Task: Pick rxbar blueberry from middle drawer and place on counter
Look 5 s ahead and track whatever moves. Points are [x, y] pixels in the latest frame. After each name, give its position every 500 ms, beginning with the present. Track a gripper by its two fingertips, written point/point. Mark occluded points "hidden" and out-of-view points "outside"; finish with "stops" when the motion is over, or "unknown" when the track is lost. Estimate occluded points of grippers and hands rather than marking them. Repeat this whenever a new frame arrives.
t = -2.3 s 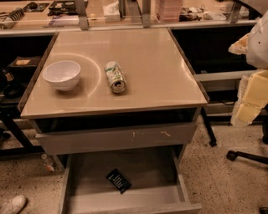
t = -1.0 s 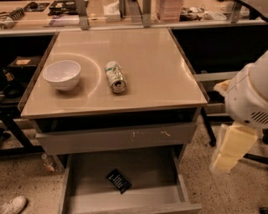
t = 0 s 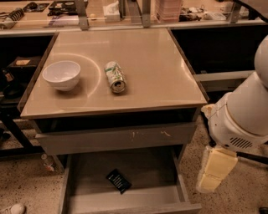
robot gripper with yellow fingers: [203, 191]/[202, 110] [181, 197]/[188, 127] [165, 198]/[177, 136] [158, 202]/[172, 142] [146, 206]/[163, 150] [137, 208]/[156, 157] [132, 211]/[151, 160] [121, 212]/[140, 166] [116, 212]/[135, 168] [112, 211]/[132, 167] [110, 208]/[131, 167]

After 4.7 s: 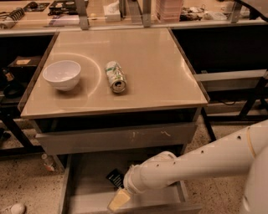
robot gripper with yellow fingers: [111, 209]/[131, 166] [110, 208]/[132, 167] [109, 207]/[132, 168] [109, 206]/[133, 169] [109, 206]/[134, 171] [107, 205]/[132, 171] [105, 202]/[128, 170] [108, 195]/[127, 171] [114, 186]/[125, 173] [116, 183]/[124, 176] [116, 183]/[124, 176]

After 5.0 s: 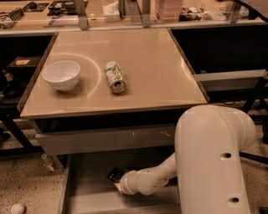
dark blue rxbar snack bar: [120, 180] [117, 183] [113, 189] [113, 186] [114, 182] [117, 179] [122, 178] [129, 178] [132, 176] [138, 169] [144, 161]
robot gripper with yellow fingers: [116, 183]/[124, 176] [114, 183]/[121, 177] [112, 185]/[117, 180] [112, 181]/[116, 176] [112, 177]/[117, 173] [115, 174]/[119, 170] [120, 173]/[124, 169] [126, 172]/[130, 169] [130, 170]/[134, 167] [135, 163]/[139, 160] [140, 156]/[144, 152]

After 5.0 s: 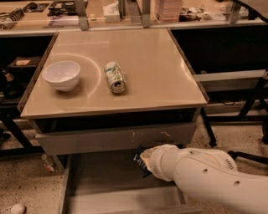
dark blue rxbar snack bar: [144, 161] [151, 150] [154, 147] [153, 139] [157, 124] [161, 115] [165, 107] [166, 94] [167, 81] [162, 82] [155, 84]
robot gripper with yellow fingers: [140, 156]/[144, 152] [148, 145]/[152, 141] [151, 142]/[155, 138] [149, 134]/[153, 130] [152, 118]/[157, 114] [157, 109]/[162, 105] [162, 100]/[166, 97] [163, 86]/[167, 83] [164, 72]/[168, 70] [159, 73]/[163, 71] [152, 76]/[157, 74]

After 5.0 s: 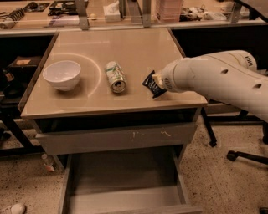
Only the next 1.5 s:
dark blue rxbar snack bar: [155, 84] [152, 86] [151, 87] [152, 89]
robot gripper with yellow fingers: [152, 76]/[157, 74] [150, 78]/[155, 76] [149, 79]/[154, 76] [143, 83]/[158, 76]

